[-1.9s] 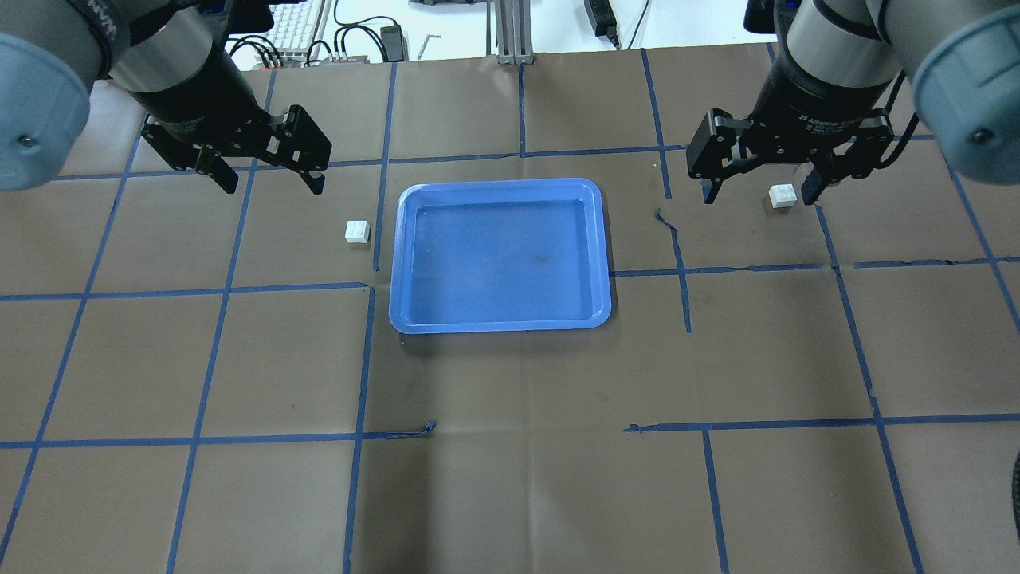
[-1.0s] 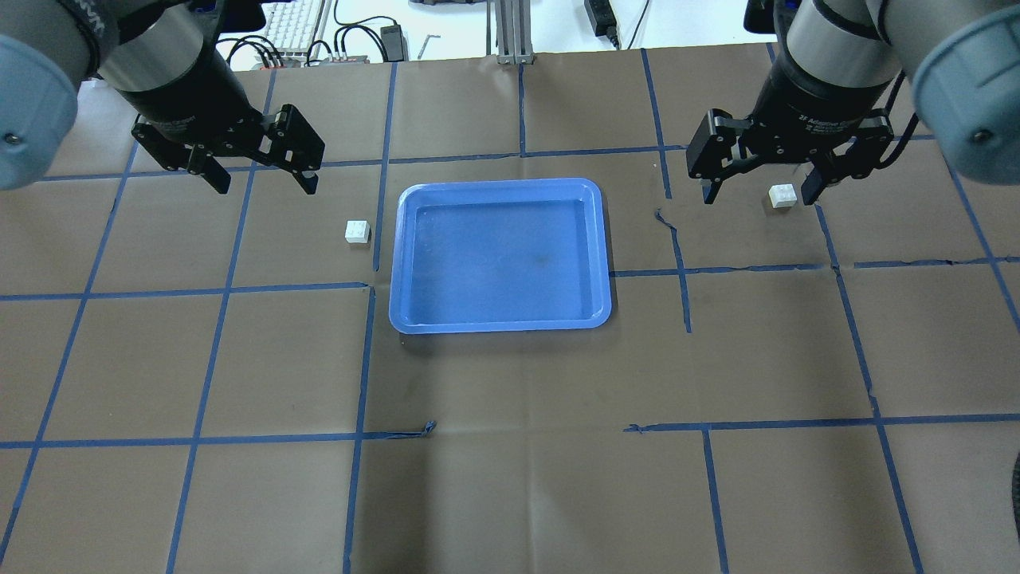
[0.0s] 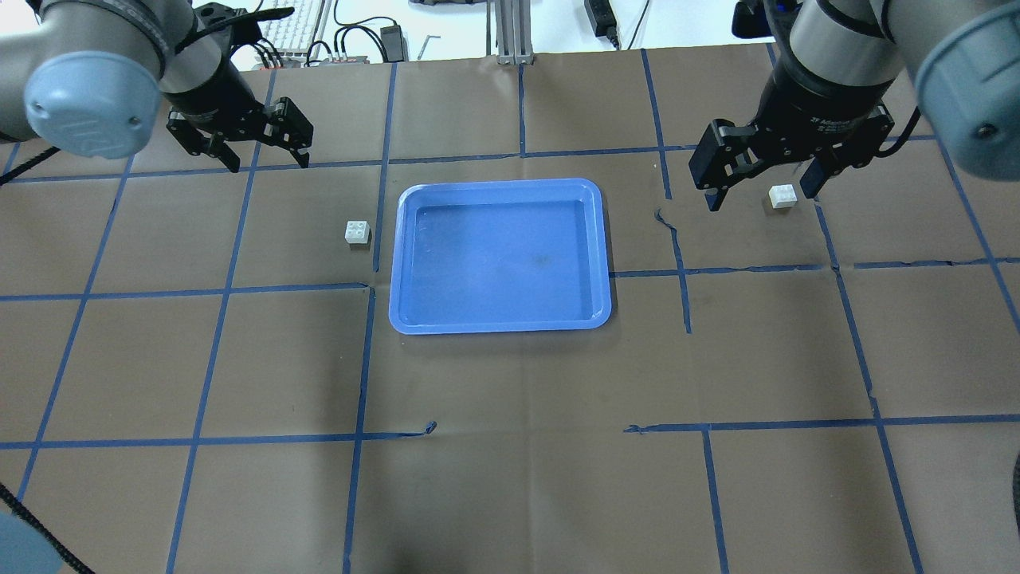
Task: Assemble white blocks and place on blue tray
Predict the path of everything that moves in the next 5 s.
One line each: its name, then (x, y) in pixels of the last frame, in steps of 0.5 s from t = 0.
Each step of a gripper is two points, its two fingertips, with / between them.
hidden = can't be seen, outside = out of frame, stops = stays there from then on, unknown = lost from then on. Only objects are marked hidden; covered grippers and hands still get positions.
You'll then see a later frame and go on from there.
white block: (357, 231) (357, 231) (357, 231) (355, 231) (348, 220) hidden hidden (480, 250) (488, 262) (489, 269) (488, 274)
robot's left gripper: (239, 167)/(305, 163) (292, 202)/(346, 200) (322, 230)/(372, 231) (330, 233)/(374, 235) (342, 227)/(361, 228) (370, 203)/(389, 210) (447, 222)/(458, 239) (485, 247)/(486, 267) (489, 261)/(490, 280) (490, 261)/(491, 286) (487, 233)/(489, 283)
robot's right gripper: (714, 203)/(801, 192) (736, 217)/(794, 173) (803, 207)/(812, 148) (873, 140)/(851, 85) (877, 130)/(852, 80) (843, 150)/(824, 102) (819, 178)/(801, 132) (805, 207)/(787, 164) (796, 218)/(779, 175) (796, 214)/(780, 172) (788, 208)/(778, 182)

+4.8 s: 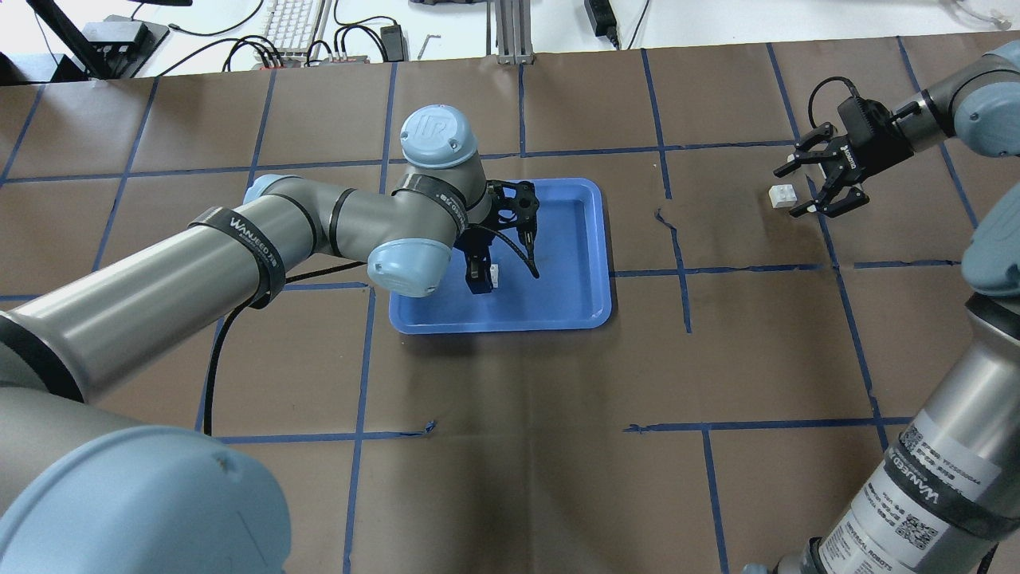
white block: (783, 196) (787, 187) (792, 178) (774, 166) (694, 189) (598, 228) (540, 260) (523, 276) (515, 276) (513, 268) (513, 268)
robot's left gripper: (489, 247)/(490, 289) (473, 210)/(475, 263) (407, 178)/(412, 238) (323, 189)/(347, 250) (256, 186)/(322, 227) (223, 184)/(312, 195) (223, 192)/(313, 187) (206, 198)/(297, 189) stops
robot's right gripper: (791, 211)/(779, 177) (787, 202)/(780, 183) (794, 188)/(788, 171) (783, 172)/(776, 153) (693, 198)/(688, 178) (592, 238)/(591, 218) (534, 269)/(536, 249) (518, 285)/(520, 267) (511, 287)/(514, 268) (509, 277)/(512, 258) (509, 277)/(511, 258)

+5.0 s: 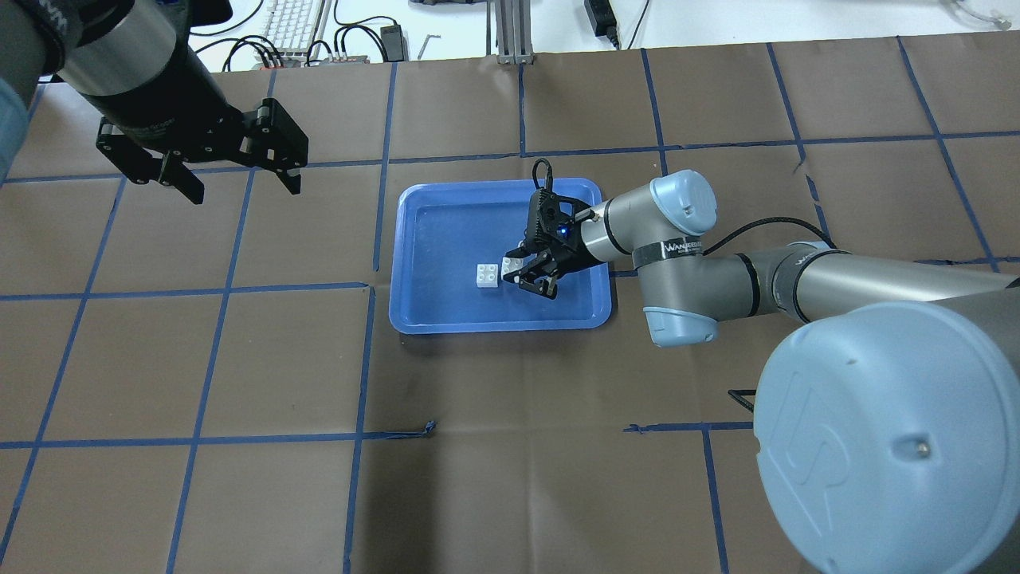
robot's right gripper: (509, 277)/(511, 258) (508, 277)/(511, 258) (503, 280)/(506, 261) (503, 281)/(505, 262) (503, 282)/(505, 263) (502, 283)/(505, 263) (502, 287)/(505, 259) (503, 291)/(509, 248) (505, 275)/(517, 228) (507, 271)/(520, 225) (531, 254)/(548, 209)

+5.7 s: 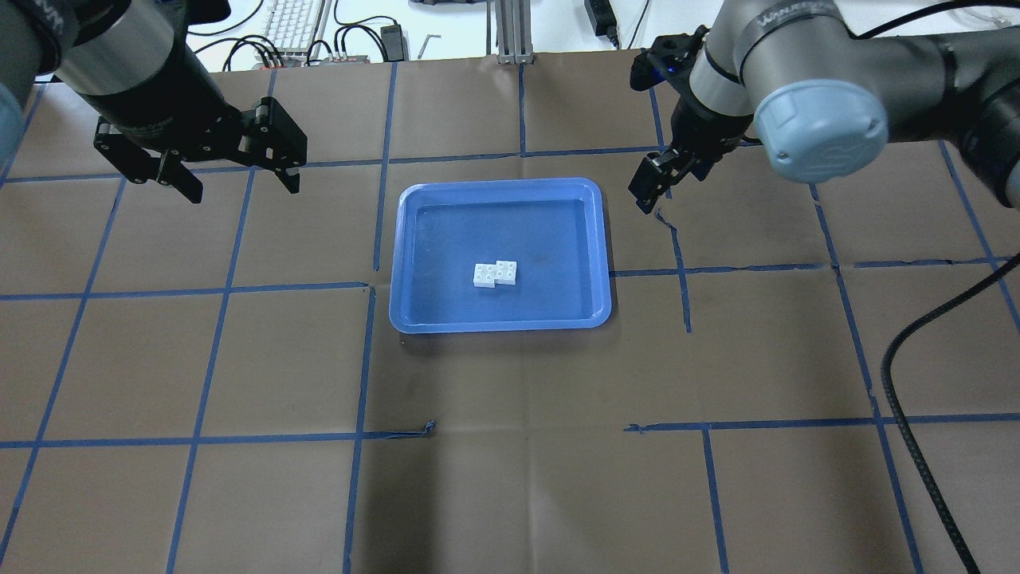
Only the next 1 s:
robot's right gripper: (643, 210)/(692, 180) (723, 210)/(803, 199) (737, 204)/(828, 202)

